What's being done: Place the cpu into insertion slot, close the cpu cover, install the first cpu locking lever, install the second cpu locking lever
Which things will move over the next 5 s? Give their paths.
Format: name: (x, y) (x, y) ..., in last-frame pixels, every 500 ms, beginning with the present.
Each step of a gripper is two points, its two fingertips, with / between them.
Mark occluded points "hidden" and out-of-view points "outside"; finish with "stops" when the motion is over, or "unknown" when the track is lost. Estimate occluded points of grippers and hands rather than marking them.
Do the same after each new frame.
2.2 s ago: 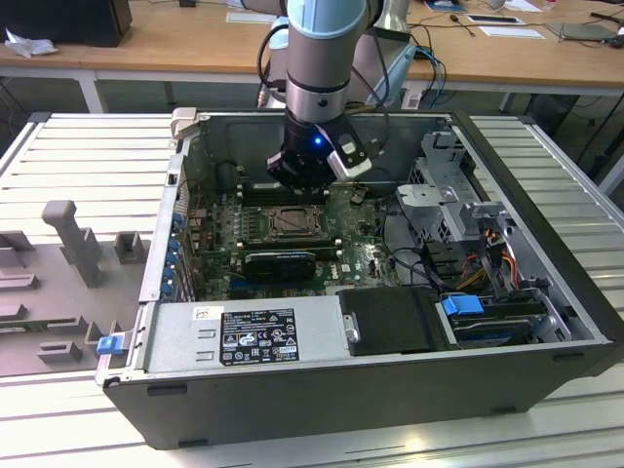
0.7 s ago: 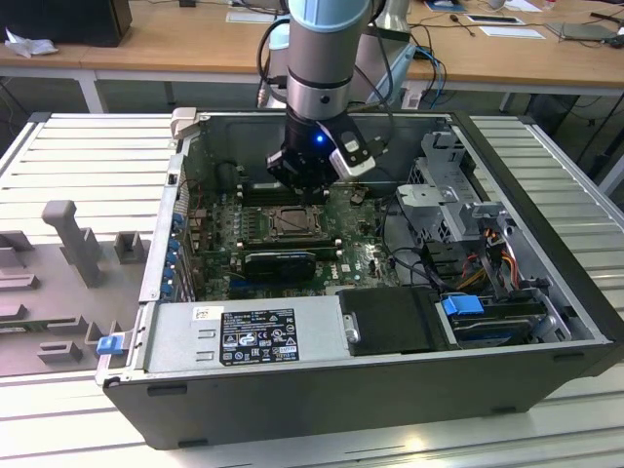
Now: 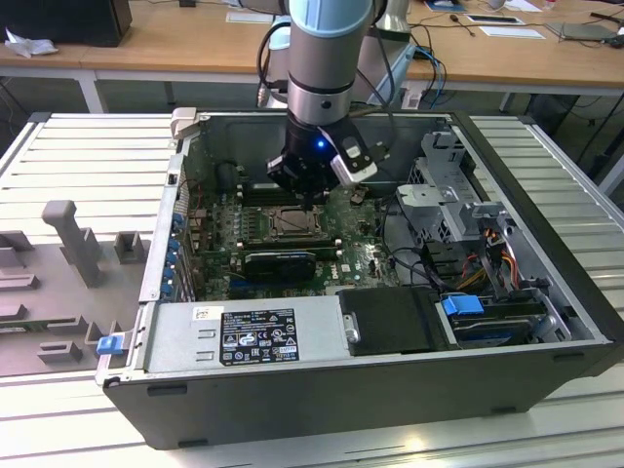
gripper: (307, 209)/(306, 209) (307, 210)/(307, 211) (307, 208)/(307, 208) (308, 210)/(307, 210) (308, 216)/(308, 216) (309, 217)/(308, 217) (308, 222)/(308, 222) (305, 225)/(304, 225) (292, 226)/(292, 226) (284, 230)/(283, 230) (280, 236)/(280, 236)

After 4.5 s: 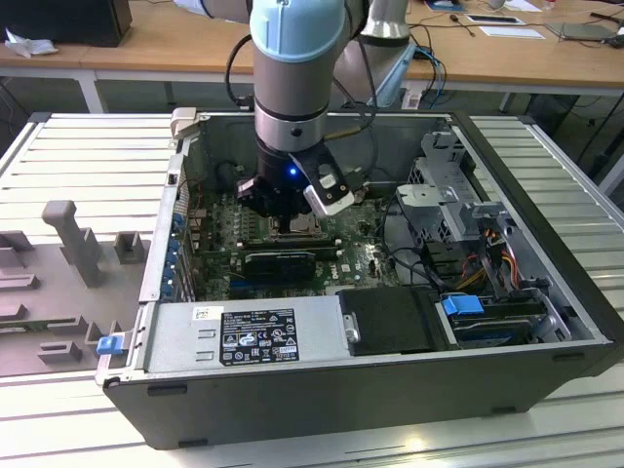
gripper: (284, 230)/(283, 230) (280, 236)/(280, 236) (275, 237)/(275, 237) (273, 236)/(272, 237) (271, 237)/(271, 237) (269, 237)/(268, 237) (268, 236)/(268, 236) (267, 229)/(267, 229) (267, 211)/(267, 211) (267, 195)/(266, 195) (269, 191)/(268, 191)

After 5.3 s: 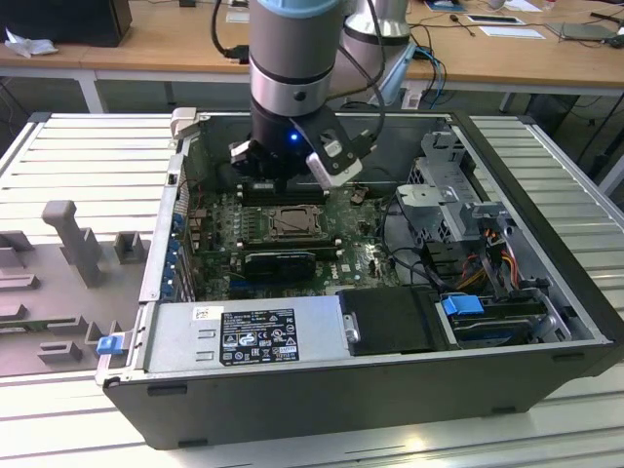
gripper: (281, 191)/(280, 191) (282, 198)/(282, 198) (282, 203)/(282, 203) (284, 208)/(284, 208) (286, 213)/(285, 214) (287, 218)/(286, 218) (287, 225)/(287, 225) (280, 232)/(280, 232) (280, 232)/(279, 232) (282, 234)/(281, 234) (274, 235)/(273, 235)

